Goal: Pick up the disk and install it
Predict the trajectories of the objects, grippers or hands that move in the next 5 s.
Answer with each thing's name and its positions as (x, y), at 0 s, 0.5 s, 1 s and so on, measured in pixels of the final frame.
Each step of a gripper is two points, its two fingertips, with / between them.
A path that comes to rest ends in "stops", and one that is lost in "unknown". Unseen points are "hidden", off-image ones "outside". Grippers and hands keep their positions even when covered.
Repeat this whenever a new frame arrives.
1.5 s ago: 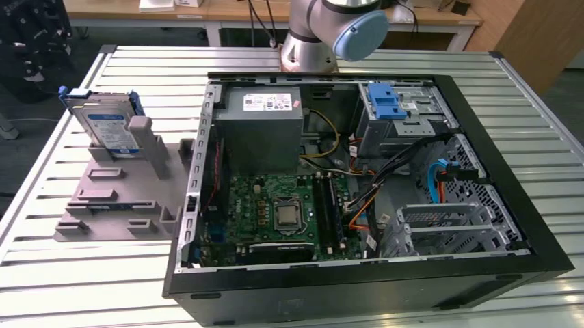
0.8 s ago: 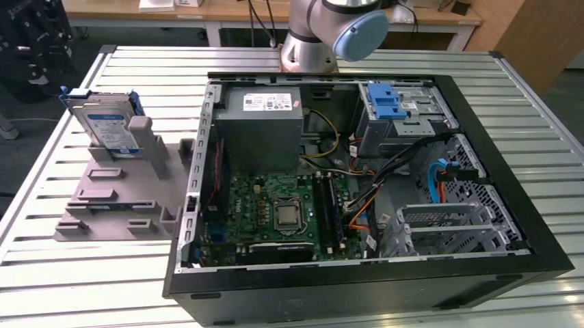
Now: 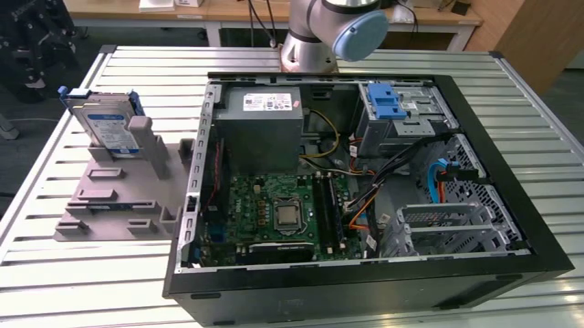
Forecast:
gripper: (76, 73)/(57, 97) (79, 73)/(61, 99) (82, 78)/(64, 103) (83, 81)/(65, 107) (84, 82)/(66, 108) (86, 84)/(68, 110) (87, 87)/(70, 112) (88, 89)/(74, 111) (90, 92)/(76, 114) (91, 94)/(78, 116) (91, 96)/(79, 115)

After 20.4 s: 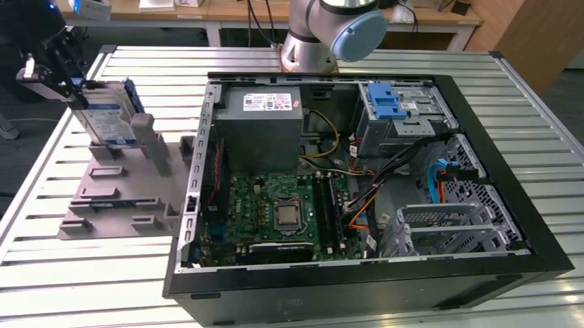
gripper: (88, 97)/(82, 108) (87, 97)/(82, 108) (87, 95)/(81, 106) (86, 94)/(80, 105) (85, 92)/(79, 103) (84, 91)/(78, 102) (83, 90)/(77, 101) (83, 89)/(77, 100) stops

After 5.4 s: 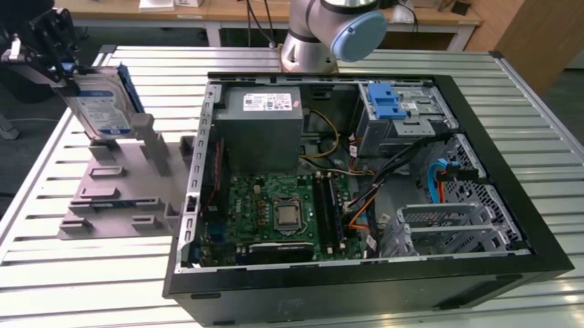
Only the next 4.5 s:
gripper: (80, 85)/(74, 96) (79, 83)/(73, 94) (79, 82)/(72, 93) (78, 81)/(72, 92) (77, 80)/(71, 91) (77, 79)/(70, 90) (76, 78)/(70, 89) stops

